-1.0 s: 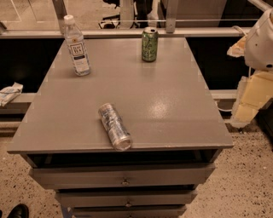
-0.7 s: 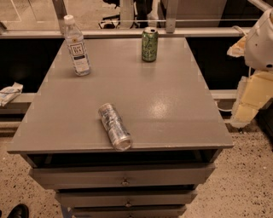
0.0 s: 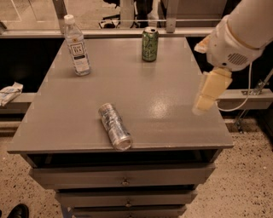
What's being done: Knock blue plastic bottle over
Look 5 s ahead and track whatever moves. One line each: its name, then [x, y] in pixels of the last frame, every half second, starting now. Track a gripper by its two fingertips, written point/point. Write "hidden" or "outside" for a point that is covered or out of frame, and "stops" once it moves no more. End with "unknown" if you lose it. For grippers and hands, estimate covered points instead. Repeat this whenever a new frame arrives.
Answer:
clear plastic bottle with white cap: [77, 48] [77, 48] [77, 48] [77, 48] [77, 48] [77, 48] [77, 48] [77, 48] [77, 48] [77, 48] [85, 47]
robot gripper with yellow fingers: [197, 112]/[197, 99] [156, 98]/[157, 86] [144, 91]/[145, 80] [134, 83]/[135, 72] [107, 64]/[110, 56] [93, 54]/[97, 46] [79, 49]/[85, 40] [68, 50]/[75, 39] [60, 53]/[67, 41] [60, 56]/[68, 44] [70, 53]/[76, 45]

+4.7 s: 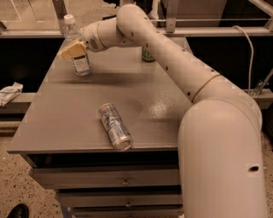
clear plastic bottle with white cap: [77, 48] [89, 47] [105, 40] [121, 39] [130, 57] [124, 63] [117, 64] [112, 72] [112, 83] [112, 86] [111, 86]
robot gripper with yellow fingers: [60, 55]/[67, 46] [74, 52]/[81, 44] [92, 47]/[98, 40] [110, 50]/[115, 43] [123, 69]/[127, 60] [118, 76]/[122, 65] [111, 79]/[115, 66] [101, 83]/[105, 68] [99, 87]/[102, 72] [108, 86]/[109, 73] [129, 83]/[130, 72]

